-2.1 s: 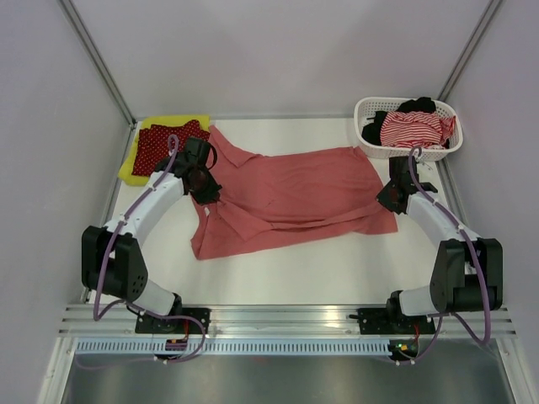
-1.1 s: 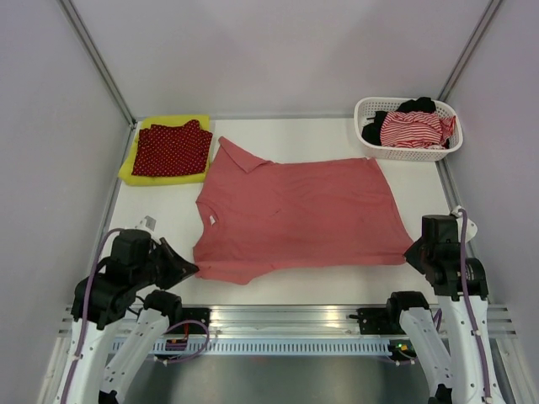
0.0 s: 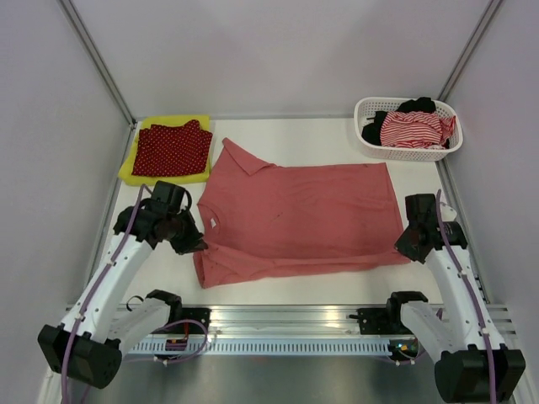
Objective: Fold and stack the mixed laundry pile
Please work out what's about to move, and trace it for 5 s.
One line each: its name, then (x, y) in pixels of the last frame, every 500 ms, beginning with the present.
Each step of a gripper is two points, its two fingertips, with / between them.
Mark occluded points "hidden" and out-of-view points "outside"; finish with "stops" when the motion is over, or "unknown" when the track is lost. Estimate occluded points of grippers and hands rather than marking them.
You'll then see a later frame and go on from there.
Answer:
robot's left gripper: (206, 246)/(206, 246) (219, 223)/(219, 223) (204, 216)/(228, 201) (200, 262)/(221, 244) (211, 267)/(228, 246) (208, 265)/(224, 243) (208, 265)/(225, 243) (202, 273)/(221, 252) stops
robot's right gripper: (404, 253)/(404, 253) (395, 239)/(395, 239) (379, 212)/(405, 225) (261, 244)/(283, 224) (241, 259)/(257, 237) (248, 245)/(265, 224) (269, 214)/(290, 198) (242, 241)/(259, 221) (249, 235)/(251, 233) (258, 224)/(258, 224) (268, 220)/(278, 216)

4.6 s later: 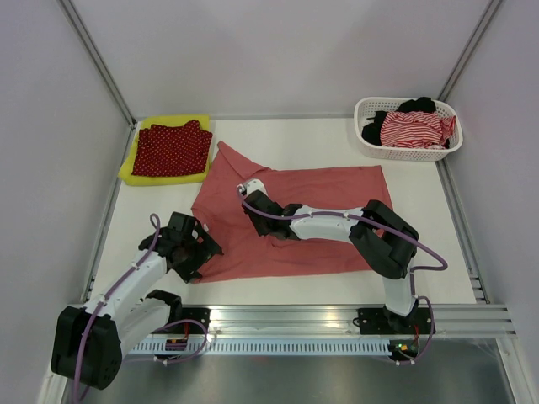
robot's left gripper: (201, 274)/(221, 254) (201, 274)/(221, 254) (201, 274)/(221, 254) (201, 274)/(221, 254) (200, 277)/(221, 256) (207, 190)/(231, 175) (219, 131)/(243, 124) (218, 141)/(237, 136) (225, 144)/(225, 144) (219, 146)/(219, 146) (217, 149)/(217, 149)
robot's right gripper: (261, 223)/(262, 222) (263, 218)/(274, 214) (263, 223)/(269, 221) (268, 221)/(268, 221) (268, 220)/(290, 215) (320, 170)/(347, 175) (334, 174)/(361, 181) (338, 176)/(364, 183) (340, 176)/(366, 184) (351, 175)/(377, 184) (361, 157)/(384, 166)

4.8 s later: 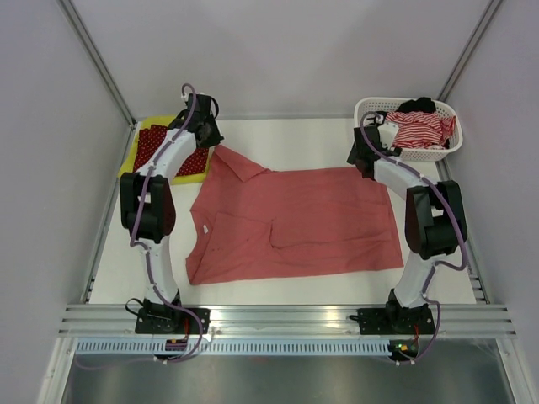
salmon pink t-shirt: (288, 221) (290, 223) (293, 225) (294, 227) (294, 228) (295, 230) (295, 235) (296, 239) (295, 241) (295, 242) (297, 232)
robot's left gripper: (217, 142)/(217, 142) (215, 160)/(215, 160) (217, 179)/(217, 179) (215, 188)/(215, 188) (216, 198)/(216, 198) (213, 201)/(213, 201) (207, 221)/(207, 221) (202, 235)/(202, 235) (190, 266)/(216, 251) (224, 245)/(248, 232) (248, 210)/(269, 196)
robot's right gripper: (360, 160)/(384, 169) (359, 156)/(379, 162) (361, 158)/(378, 162) (369, 164)/(376, 165) (378, 172)/(378, 172) (383, 170)/(383, 170) (388, 187)/(388, 187) (395, 196)/(395, 196) (381, 220)/(409, 230) (331, 217)/(357, 220) (315, 224)/(341, 223)

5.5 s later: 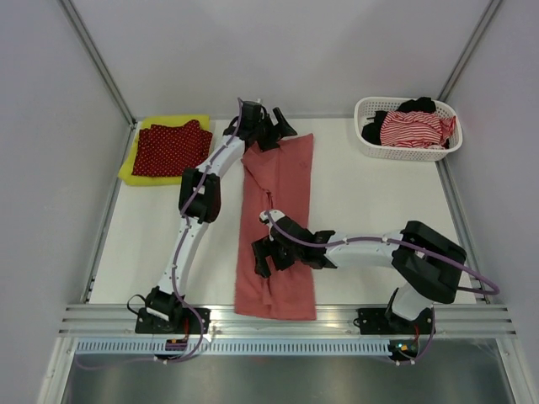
salmon pink t-shirt: (276, 229) (273, 226) (273, 226) (273, 226) (273, 226) (273, 225) (274, 210) (275, 193) (275, 186) stops
robot's left gripper: (279, 145)/(296, 134) (279, 141)/(294, 128) (266, 125)/(285, 114) (226, 279)/(249, 269) (224, 302)/(236, 295) (233, 300)/(233, 300) (246, 269)/(246, 269) (257, 199)/(257, 199) (254, 185)/(254, 185) (237, 194)/(257, 180) (219, 233)/(242, 220)
robot's right gripper: (257, 271)/(277, 259) (268, 286)/(288, 271) (286, 270)/(310, 260) (291, 310)/(309, 296) (288, 322)/(308, 310) (299, 312)/(303, 310) (298, 274)/(298, 274) (305, 204)/(305, 204) (308, 195)/(308, 195) (301, 191)/(322, 191) (265, 222)/(287, 213)

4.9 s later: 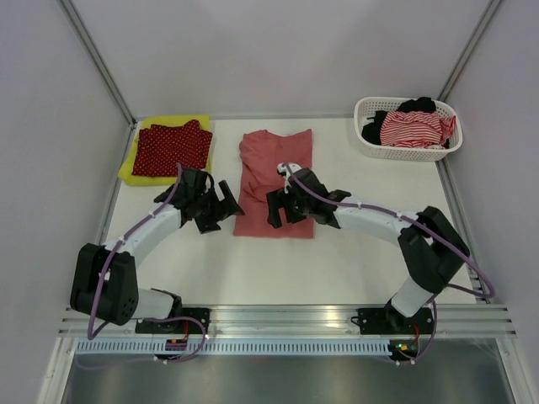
salmon pink t-shirt: (275, 185) (275, 185) (275, 185) (275, 186) (273, 190) (273, 198) (272, 191) (272, 182) stops
robot's left gripper: (221, 226)/(243, 213) (220, 235)/(242, 222) (222, 235)/(244, 222) (237, 230)/(242, 226) (240, 235)/(240, 235) (239, 241)/(239, 241) (242, 228)/(242, 228) (236, 175)/(236, 175) (235, 161)/(236, 160) (225, 168)/(242, 152) (229, 195)/(247, 183)
robot's right gripper: (270, 220)/(292, 211) (258, 211)/(281, 204) (267, 175)/(291, 170) (299, 190)/(325, 187) (309, 236)/(332, 236) (307, 251)/(307, 251) (313, 218)/(313, 218) (310, 158)/(310, 158) (302, 150)/(303, 150) (299, 149)/(321, 152) (310, 168)/(332, 170)

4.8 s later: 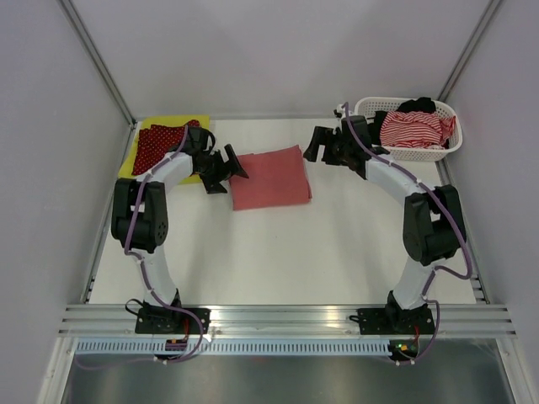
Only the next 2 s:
salmon pink t-shirt: (269, 178) (273, 178) (245, 150) (201, 134) (181, 136)
robot's left gripper: (228, 190)/(247, 176) (246, 187)/(249, 185) (233, 155)/(233, 155) (191, 111)/(191, 111) (161, 123)/(161, 123)
robot's right gripper: (305, 155)/(327, 157) (316, 163)/(340, 165) (331, 156)/(358, 158) (335, 156)/(362, 158) (336, 156)/(364, 158)

